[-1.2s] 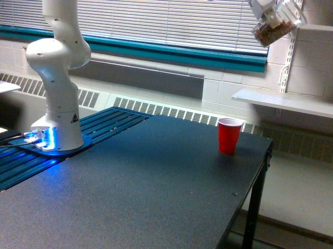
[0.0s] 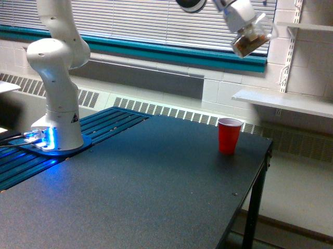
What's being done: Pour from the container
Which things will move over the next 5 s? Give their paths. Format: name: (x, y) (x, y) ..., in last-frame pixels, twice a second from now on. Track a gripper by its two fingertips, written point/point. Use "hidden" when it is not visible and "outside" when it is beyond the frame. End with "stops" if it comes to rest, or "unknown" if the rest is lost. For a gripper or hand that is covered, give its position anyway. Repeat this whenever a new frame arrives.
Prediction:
clear plastic container: (253, 35) (235, 56) (225, 73) (216, 86) (213, 95) (214, 101) (215, 104) stops
gripper: (254, 40)/(253, 40) (233, 58)/(232, 58) (223, 75)/(222, 75) (215, 87)/(214, 87) (210, 97)/(209, 97) (212, 104)/(211, 104) (212, 107)/(211, 107) (211, 108)/(210, 108) (212, 107)/(210, 107) stops

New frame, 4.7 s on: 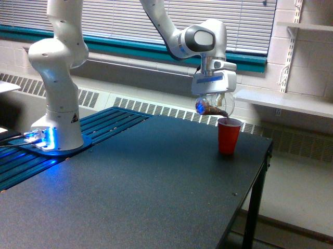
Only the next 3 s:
clear plastic container: (215, 104) (215, 104) (215, 102) (216, 101) (215, 100) (215, 98) (215, 96)
gripper: (212, 106)/(211, 106) (213, 106)/(211, 106) (212, 105)/(211, 105) (214, 102)/(213, 102) (213, 101)/(211, 101) (213, 100)/(211, 100) (212, 98)/(211, 98)

